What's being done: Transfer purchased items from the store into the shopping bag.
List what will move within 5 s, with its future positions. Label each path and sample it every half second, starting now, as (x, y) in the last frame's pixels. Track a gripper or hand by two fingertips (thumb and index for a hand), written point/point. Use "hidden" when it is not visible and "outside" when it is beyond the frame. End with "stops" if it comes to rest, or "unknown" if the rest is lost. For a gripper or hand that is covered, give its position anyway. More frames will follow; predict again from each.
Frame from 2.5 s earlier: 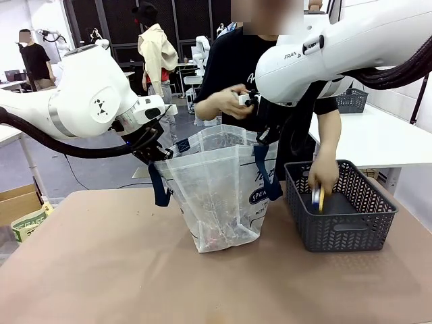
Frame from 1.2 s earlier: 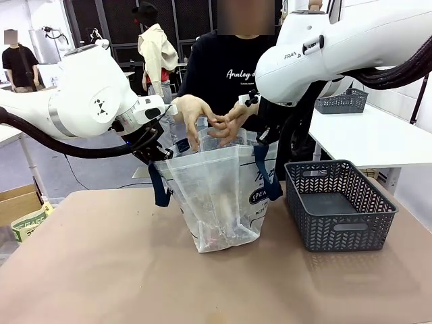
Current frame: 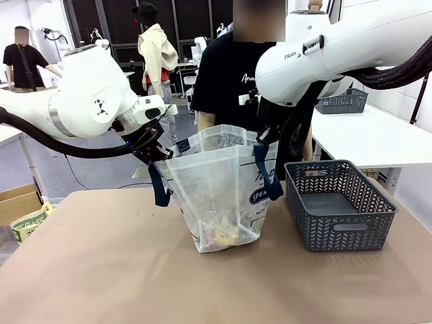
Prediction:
dark gray plastic basket: (338, 205) (338, 205) (338, 205) (338, 204) (337, 202) (340, 184) (345, 154) (356, 127) (369, 121) (383, 125) (386, 126)
hand on the left: outside outside outside outside outside outside outside (324, 111)/(335, 126) (347, 113)/(358, 124) (366, 116)/(376, 127) (364, 121)/(372, 128)
hand on the right: (304, 169)/(307, 178) (304, 168)/(307, 178) (307, 169)/(310, 179) (311, 166)/(314, 175) (314, 162)/(318, 170) (314, 149)/(316, 157) (312, 130)/(311, 139) (316, 108)/(321, 115) (331, 106)/(337, 110) (349, 110)/(352, 118) (348, 109)/(349, 120)
robot's left gripper: (168, 176)/(168, 176) (168, 176)/(168, 176) (168, 176)/(168, 176) (168, 176)/(168, 176) (168, 176)/(168, 176) (168, 176)/(168, 176) (170, 175)/(170, 175) (167, 177)/(166, 177) (170, 175)/(170, 175) (191, 166)/(191, 166) (205, 164)/(204, 164)
robot's right gripper: (269, 159)/(268, 159) (269, 159)/(268, 159) (269, 159)/(268, 159) (269, 159)/(268, 159) (269, 159)/(268, 159) (269, 159)/(268, 159) (269, 160)/(269, 160) (268, 163)/(267, 163) (267, 162)/(266, 162) (259, 157)/(258, 157) (242, 155)/(241, 155)

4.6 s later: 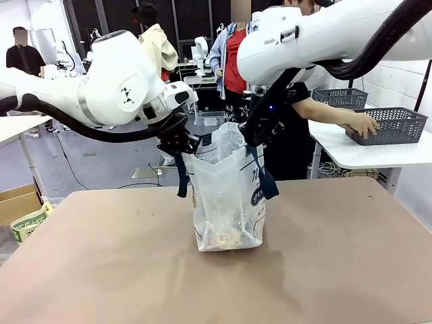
dark gray plastic basket: (340, 101) (340, 101) (340, 101) (340, 101) (340, 101) (340, 101) (339, 103) (348, 110) (361, 113) stops
hand on the left: (370, 117)/(379, 128) (362, 122)/(370, 128) (324, 147)/(327, 152) (275, 178)/(271, 187) (287, 177)/(283, 187) (292, 178)/(289, 188) (288, 178)/(283, 188) (281, 178)/(276, 188) stops
hand on the right: (353, 111)/(355, 120) (346, 109)/(347, 120) (342, 107)/(342, 119) outside outside (317, 95)/(319, 100) (325, 96)/(327, 102) (339, 103)/(339, 109) (349, 105)/(347, 111) (332, 99)/(330, 104) outside
robot's left gripper: (196, 166)/(195, 166) (206, 164)/(206, 164) (207, 164)/(207, 164) (221, 157)/(221, 157) (222, 158)/(222, 158) (222, 158)/(221, 158) (228, 158)/(221, 158) (239, 154)/(220, 156) (242, 150)/(217, 154) (243, 147)/(218, 153) (243, 142)/(219, 150)
robot's right gripper: (256, 156)/(255, 156) (241, 154)/(241, 154) (240, 154)/(239, 154) (231, 154)/(231, 154) stops

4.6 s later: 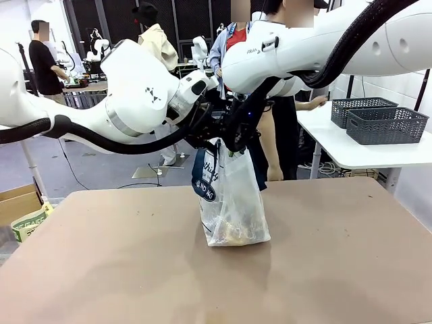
hand on the left: (282, 177)/(278, 186) (281, 178)/(277, 187) (280, 179)/(276, 188) (278, 179)/(274, 188) (275, 179)/(271, 188) (254, 173)/(251, 183) (248, 163)/(249, 173) (251, 163)/(253, 175) (255, 166)/(258, 177) stops
hand on the right: (327, 97)/(325, 103) outside outside outside outside outside (248, 155)/(247, 164) (250, 155)/(249, 165) (255, 156)/(253, 166) stops
robot's left gripper: (243, 145)/(218, 152) (244, 143)/(220, 151) (249, 150)/(224, 157) (252, 137)/(227, 146) (253, 148)/(228, 156) (250, 158)/(225, 163) (244, 162)/(230, 164) (237, 162)/(234, 162) (231, 161)/(230, 161) (227, 162)/(226, 162) (228, 162)/(227, 162)
robot's right gripper: (231, 156)/(231, 156) (230, 157)/(230, 157) (231, 157)/(230, 157) (231, 158)/(231, 158) (231, 158)/(230, 158) (231, 159)/(230, 159) (231, 159)/(230, 159) (232, 159)/(231, 159) (230, 157)/(229, 157) (240, 146)/(224, 142) (264, 137)/(239, 129)

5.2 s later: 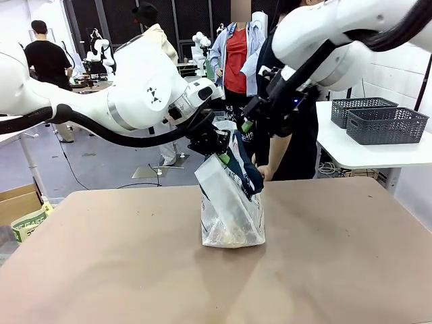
translucent shopping bag with navy handles: (230, 190) (230, 190) (226, 187) (215, 181) (179, 158) (118, 157) (59, 170) (45, 172) (42, 182) (43, 192) (44, 201)
yellow tape roll: (234, 236) (234, 236) (225, 233) (201, 225) (170, 202) (118, 203) (69, 223) (50, 223) (48, 229) (52, 237) (54, 243)
small white and blue item: (235, 230) (235, 230) (228, 228) (212, 223) (181, 199) (124, 199) (75, 217) (57, 217) (55, 224) (58, 231) (60, 238)
robot's left gripper: (228, 162)/(227, 162) (228, 162)/(227, 162) (227, 163)/(226, 163) (209, 149)/(208, 149) (177, 124)/(176, 124) (113, 120)/(111, 120) (49, 137)/(47, 137) (26, 144)/(24, 144) (28, 168)/(26, 168) (29, 175)/(28, 175) (29, 175)/(28, 175)
robot's right gripper: (270, 137)/(246, 131) (300, 140)/(284, 140) (304, 141)/(288, 142) stops

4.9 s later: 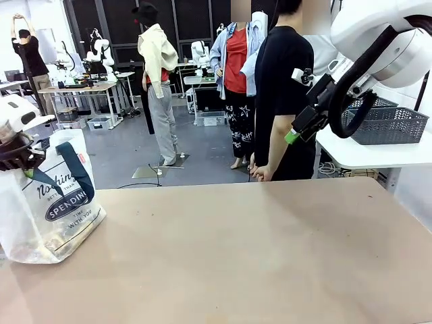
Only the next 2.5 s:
robot's left gripper: (29, 175)/(28, 175) (38, 175)/(25, 176) (48, 159)/(18, 161) (64, 135)/(28, 136) (82, 141)/(60, 140) (95, 134)/(83, 130)

